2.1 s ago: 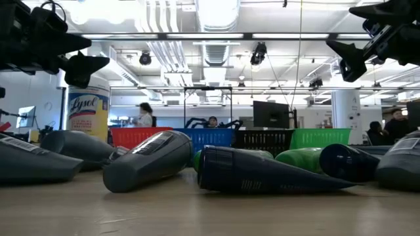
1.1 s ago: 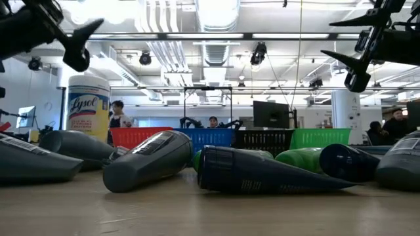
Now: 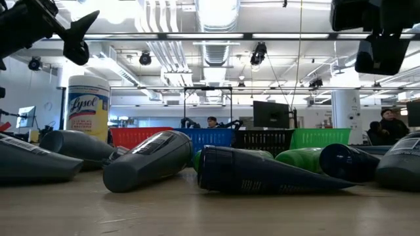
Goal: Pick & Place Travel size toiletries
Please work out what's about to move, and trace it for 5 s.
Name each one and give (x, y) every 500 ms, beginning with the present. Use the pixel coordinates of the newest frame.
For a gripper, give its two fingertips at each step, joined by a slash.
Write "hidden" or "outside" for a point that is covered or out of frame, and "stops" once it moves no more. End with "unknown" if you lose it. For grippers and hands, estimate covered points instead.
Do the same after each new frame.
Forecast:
grey shampoo bottle 1: (406, 161) (406, 161) (406, 161) (406, 161) (404, 164) (400, 165) (400, 162) (388, 147) (333, 123) (278, 100) (269, 121)
robot's right gripper: (391, 29)/(381, 60) outside outside/(389, 131) outside/(403, 166) outside outside/(401, 172) outside/(410, 182) outside/(418, 147) (319, 72)/(339, 83) (261, 100)/(279, 110) (240, 130)/(260, 139)

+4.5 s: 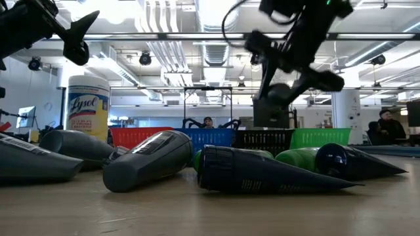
grey shampoo bottle 1: (278, 100) (269, 121) (260, 143) hidden hidden hidden hidden hidden hidden hidden hidden
grey shampoo bottle 2: (79, 150) (79, 150) (79, 150) (79, 150) (79, 150) (79, 150) (79, 150) (75, 150) (92, 127) (139, 65) (176, 18)
robot's left gripper: (101, 16)/outside (101, 16)/outside (100, 17)/outside (107, 71)/(102, 39) (60, 104)/(67, 76) (42, 131)/(62, 105) (66, 151)/(93, 133) (67, 173)/(95, 163) (71, 169)/(85, 164) (150, 54)/(152, 44) (182, 28)/(185, 20)
robot's right gripper: (261, 100)/(279, 110) (240, 130)/(260, 139) (231, 113)/(259, 125) (251, 72)/(265, 93) (291, 89)/(299, 103) (332, 102)/(334, 104) (344, 103)/(343, 102) (339, 104)/(346, 108) (318, 97)/(329, 108) (251, 22)/(266, 58) outside/(230, 26)

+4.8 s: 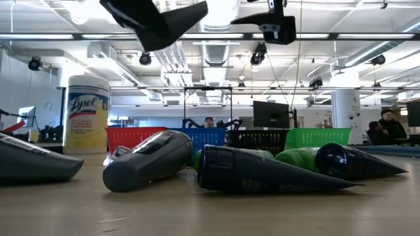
grey shampoo bottle 2: (169, 26) (185, 7) (192, 20) (196, 22) (202, 34) (235, 71) (259, 112) hidden hidden hidden hidden
grey shampoo bottle 3: (28, 161) (28, 161) (28, 161) (28, 161) (28, 161) (28, 161) (28, 161) (28, 161) (28, 161) (30, 157) (65, 104)
robot's left gripper: (171, 40)/(172, 34) (190, 22)/(193, 12) (194, 36)/(196, 29) (198, 37)/(200, 31) (197, 40)/(201, 34) (172, 62)/(174, 59) (90, 100)/(72, 87) (48, 100)/outside outside outside (51, 122)/(22, 114)
robot's right gripper: outside/(232, 22) outside/(217, 26) outside/(210, 32) (196, 4)/(209, 41) (199, 15)/(207, 37) (223, 61)/(232, 74) (253, 112)/(263, 114) (248, 113)/(268, 116) (259, 105)/(283, 107) (265, 102)/(287, 109) (235, 64)/(258, 93)

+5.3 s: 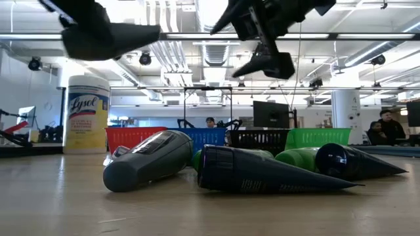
grey shampoo bottle 3: (108, 41) (156, 32) (156, 35) (165, 31) (171, 38) (173, 37) (173, 41) (224, 90) (247, 118) (248, 131) (248, 131)
robot's left gripper: (119, 56)/(115, 43) (166, 43)/(166, 35) (164, 48)/(163, 40) (174, 45)/(173, 36) (179, 50)/(179, 41) (181, 47)/(182, 39) (179, 49)/(180, 41) (145, 60)/(143, 43) (116, 63)/(101, 46) (108, 83)/(81, 61) (105, 96)/(85, 68)
robot's right gripper: (211, 34)/(232, 74) (191, 6)/(206, 49) (190, 5)/(207, 51) outside/(196, 46) (169, 5)/(185, 45) (175, 19)/(189, 51) (178, 31)/(187, 48) (223, 83)/(233, 90) (245, 113)/(256, 112) (241, 112)/(262, 111) (256, 111)/(282, 115)

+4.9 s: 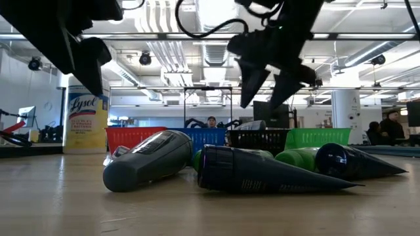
grey shampoo bottle 4: (150, 161) (150, 161) (150, 161) (149, 160) (171, 121) (175, 134) (180, 146) (180, 151) (177, 152) (173, 152) (183, 140)
navy blue tube 1: (268, 172) (268, 172) (268, 172) (268, 172) (278, 175) stops
green bottle 1: (234, 161) (234, 161) (234, 161) (234, 161) (254, 161) stops
green bottle 2: (303, 161) (303, 161) (303, 161) (303, 161) (311, 161) stops
chrome razor with dark handle: (151, 159) (151, 159) (151, 159) (151, 159) (151, 159) (126, 159) (101, 159) (85, 159) (80, 159) stops
robot's left gripper: (100, 93)/(72, 70) (125, 116)/(145, 81) (125, 163)/(165, 148) (126, 193)/(158, 195) (137, 133)/(144, 133) (165, 34)/(170, 22) (157, 104)/(159, 101) (163, 107)/(136, 115) (192, 137)/(160, 142) (178, 168)/(146, 172) (181, 150)/(161, 154)
robot's right gripper: (244, 107)/(269, 112) (321, 116)/(338, 110) (320, 97)/(337, 96) (318, 97)/(334, 95) (309, 85)/(321, 95) outside/(249, 31) (259, 45)/(277, 88) (271, 61)/(290, 102) (271, 62)/(292, 103) (271, 64)/(293, 104) (272, 56)/(299, 101)

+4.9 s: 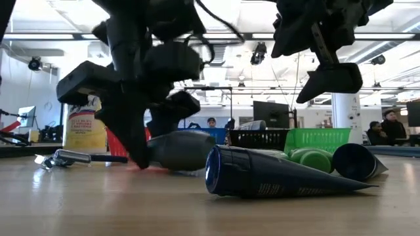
grey shampoo bottle 4: (178, 150) (202, 102) (224, 63) (235, 49) (234, 49) (259, 68) (266, 87) (267, 106) (268, 125) (268, 129) (268, 129)
robot's left gripper: (174, 163)/(151, 167) (188, 125)/(177, 127) (222, 72)/(224, 67) (226, 66)/(229, 62) (225, 68)/(227, 64) (179, 72)/(180, 60) (137, 80)/(134, 73) (94, 113)/(64, 105) (97, 134)/(109, 124) (100, 165)/(111, 165) (99, 164)/(102, 165)
robot's right gripper: (274, 59)/(298, 103) (253, 56)/(280, 106) (236, 31)/(257, 82) (231, 26)/(246, 67) (232, 32)/(242, 58) (250, 61)/(261, 78) (274, 98)/(281, 102) (261, 72)/(271, 82) (266, 71)/(287, 90) (267, 72)/(287, 89) (272, 76)/(289, 90)

